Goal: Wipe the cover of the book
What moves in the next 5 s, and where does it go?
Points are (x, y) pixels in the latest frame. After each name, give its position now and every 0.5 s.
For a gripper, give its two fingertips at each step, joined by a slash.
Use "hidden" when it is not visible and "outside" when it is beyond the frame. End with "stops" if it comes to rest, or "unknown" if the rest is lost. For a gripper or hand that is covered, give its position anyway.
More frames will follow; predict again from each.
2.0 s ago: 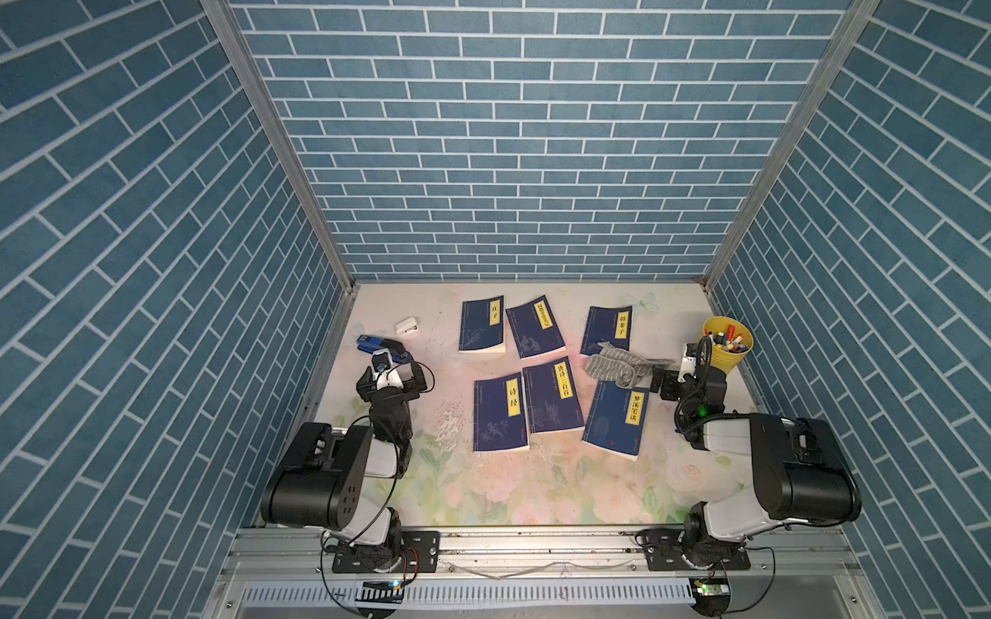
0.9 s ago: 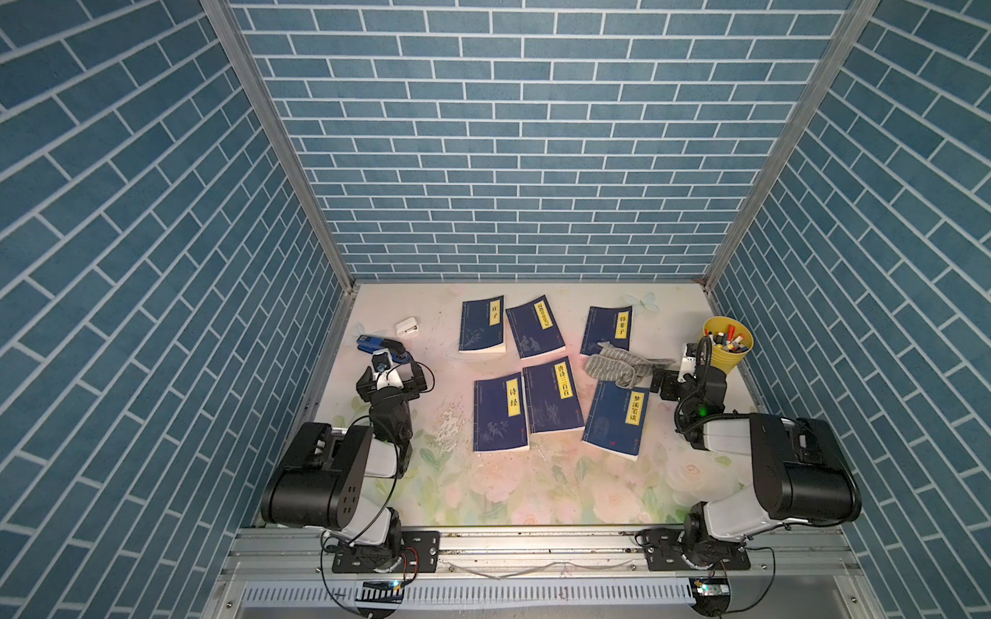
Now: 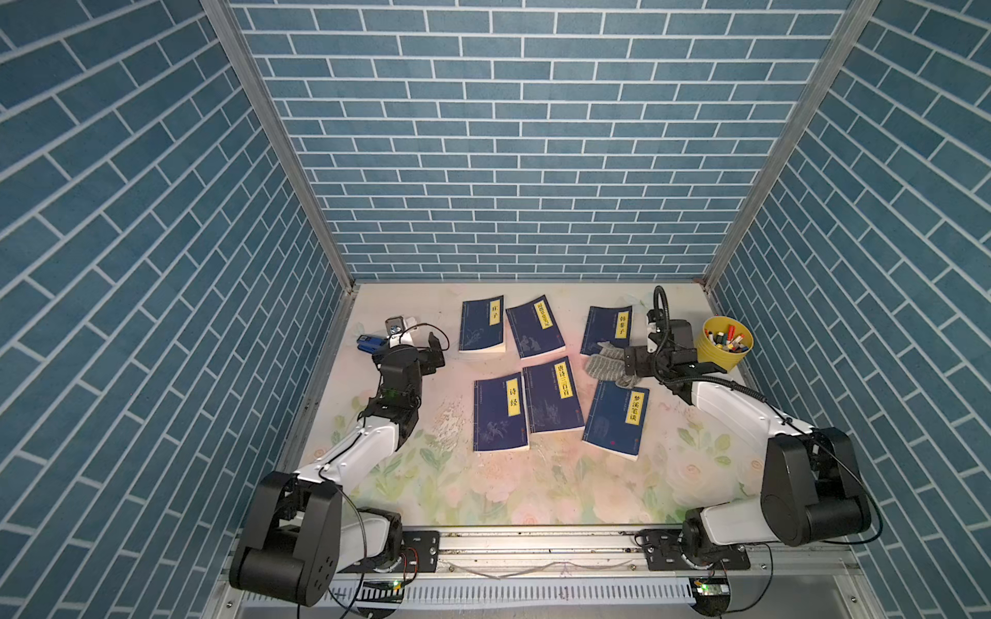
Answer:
grey striped cloth: (622, 367) (622, 367) (619, 367) (617, 361) (615, 356) (603, 356) (552, 377) (502, 399) (506, 422) (506, 410) (504, 396)
robot's left gripper: (392, 343)/(432, 335) (419, 355)/(458, 351) (421, 366)/(460, 363) (422, 367)/(461, 364) (423, 368)/(462, 364) (422, 367)/(461, 362) (418, 366)/(457, 360) (405, 371)/(445, 360) stops
robot's right gripper: (628, 355)/(665, 352) (621, 360)/(656, 357) (613, 364)/(646, 361) (622, 376)/(647, 375) (634, 377)/(636, 377) (610, 351)/(612, 351) (532, 375)/(534, 374) (506, 395)/(508, 394) (513, 418)/(514, 416) (510, 403)/(512, 403) (510, 408)/(512, 407)

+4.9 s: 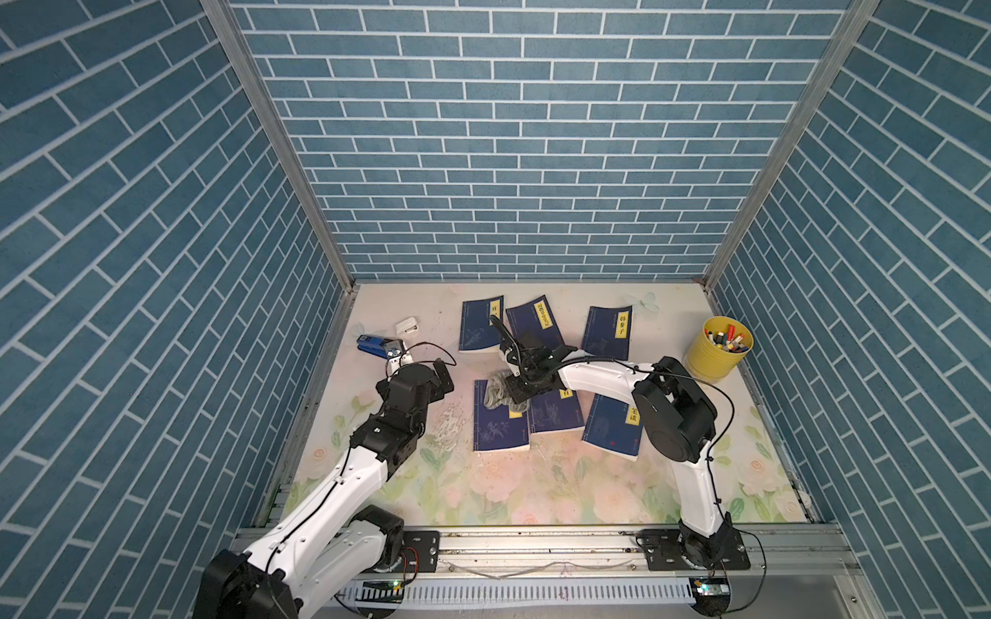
grey striped cloth: (505, 393) (500, 410) (495, 426) (491, 443) (483, 432) (475, 421) (471, 419) (472, 431) (472, 443) (478, 395) (475, 392)
robot's right gripper: (511, 395)/(513, 394) (515, 436)/(517, 434) (502, 390)/(503, 390) (496, 441)/(498, 439) (485, 391)/(487, 390) (484, 423)/(485, 422) (477, 396)/(479, 395) (480, 420)/(482, 419) (481, 447)/(482, 446) (481, 397)/(483, 396) (480, 396)/(482, 395)

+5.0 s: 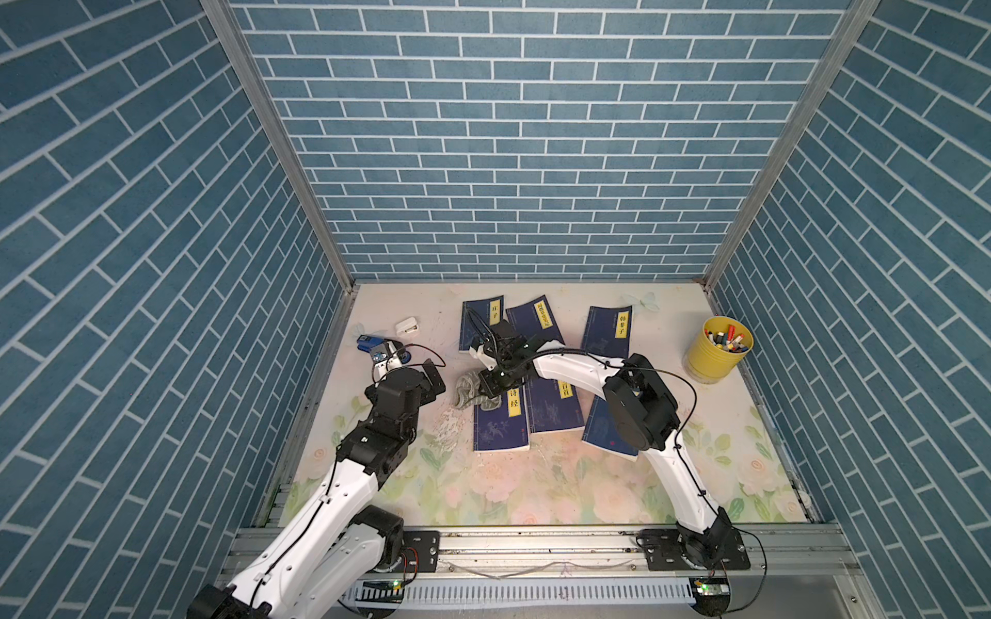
grey striped cloth: (475, 392) (475, 441) (482, 437) (493, 396) (522, 396) (551, 396) (571, 403) (558, 397) (563, 403) (569, 408) (567, 412)
robot's left gripper: (390, 378)/(430, 362) (392, 377)/(432, 362) (392, 376)/(432, 360) (394, 377)/(433, 361) (400, 379)/(439, 365) (410, 382)/(448, 370) (423, 383)/(460, 374) stops
robot's right gripper: (480, 396)/(482, 395) (483, 447)/(484, 446) (486, 439)/(488, 438) (495, 407)/(496, 406) (500, 432)/(501, 431) (541, 402)/(543, 401) (581, 403)/(583, 402) (567, 391)/(583, 384) (564, 396)/(579, 390) (567, 392)/(601, 382) (524, 405)/(545, 396)

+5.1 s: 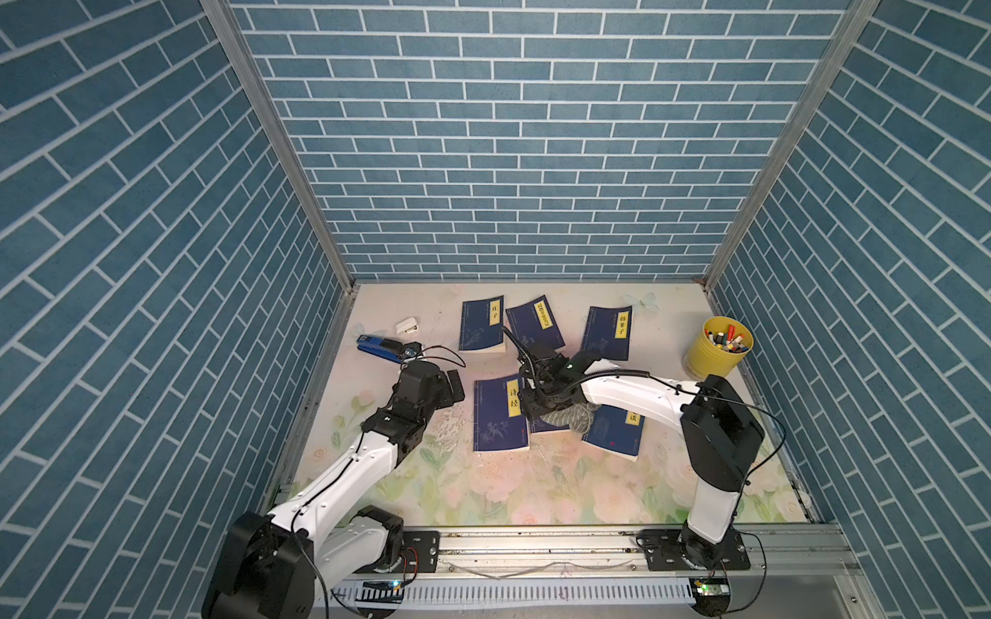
blue book with yellow label: (500, 413) (497, 415) (475, 427) (475, 429) (470, 431) (457, 421) (444, 407) stops
robot's left gripper: (418, 383)/(456, 374) (415, 382)/(454, 373) (414, 381)/(452, 371) (418, 421)/(449, 408) (429, 432)/(449, 422) (427, 415)/(435, 411) (416, 396)/(423, 393) (412, 395)/(434, 385) (405, 378)/(433, 366) (424, 374)/(457, 364) (440, 370)/(474, 361)
robot's right gripper: (522, 410)/(541, 402) (510, 417)/(522, 413) (493, 418)/(497, 417) (493, 425)/(503, 422) (498, 444)/(501, 443) (483, 439)/(484, 439) (467, 426)/(468, 426) (465, 421)/(467, 420) (500, 399)/(515, 394) (563, 409)/(599, 398) (562, 401)/(598, 393)

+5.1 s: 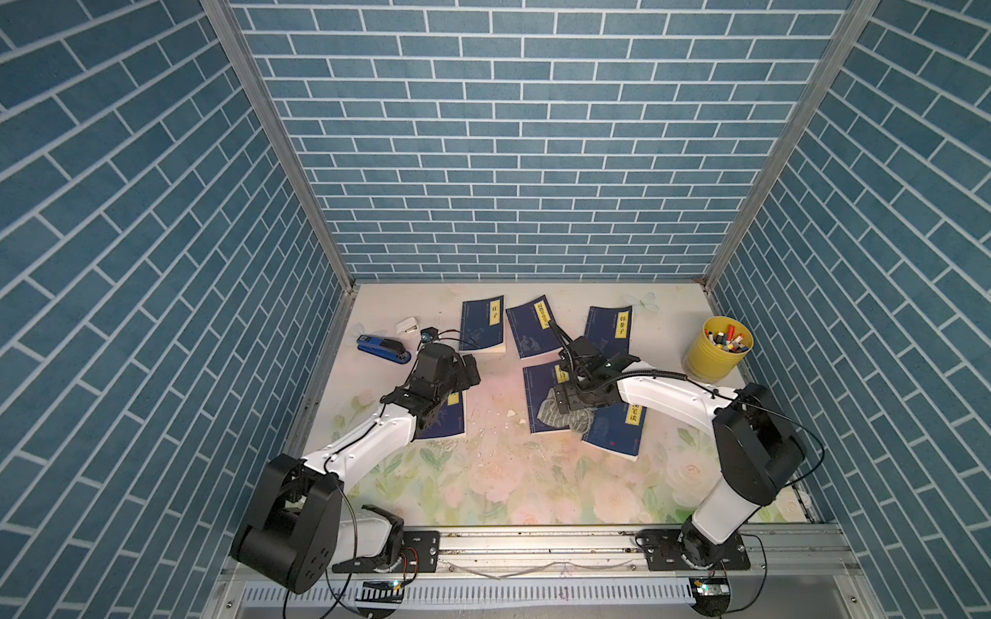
grey striped cloth: (567, 410) (568, 409) (581, 404) (581, 398) (561, 374) (557, 398) (561, 413) (560, 403) (560, 392) (566, 408) (559, 400)
robot's right gripper: (562, 401)/(597, 394) (567, 404)/(601, 401) (586, 399)/(593, 400) (586, 389)/(588, 389) (562, 368)/(564, 368) (558, 383)/(560, 383) (566, 418)/(568, 418) (563, 392)/(566, 392) (561, 379)/(563, 379) (576, 417)/(578, 417) (557, 386)/(559, 386)

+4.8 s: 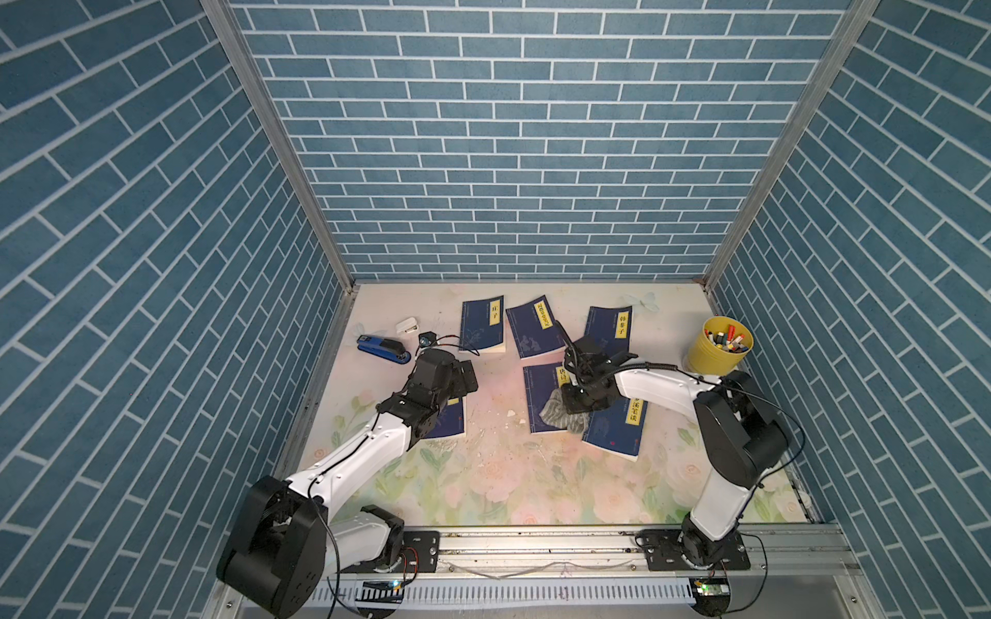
grey striped cloth: (565, 412) (550, 382) (542, 419) (533, 376) (529, 399) (525, 390) (525, 399) (528, 424) (527, 394) (535, 406) (541, 411)
robot's right gripper: (568, 407)/(571, 407) (552, 381)/(554, 381) (547, 414)/(549, 414) (534, 373)/(537, 373) (532, 411)/(535, 410) (529, 378)/(531, 378) (528, 388)/(530, 388) (534, 430)/(536, 429) (531, 396)/(533, 396) (537, 395)/(540, 395) (549, 420)/(551, 420)

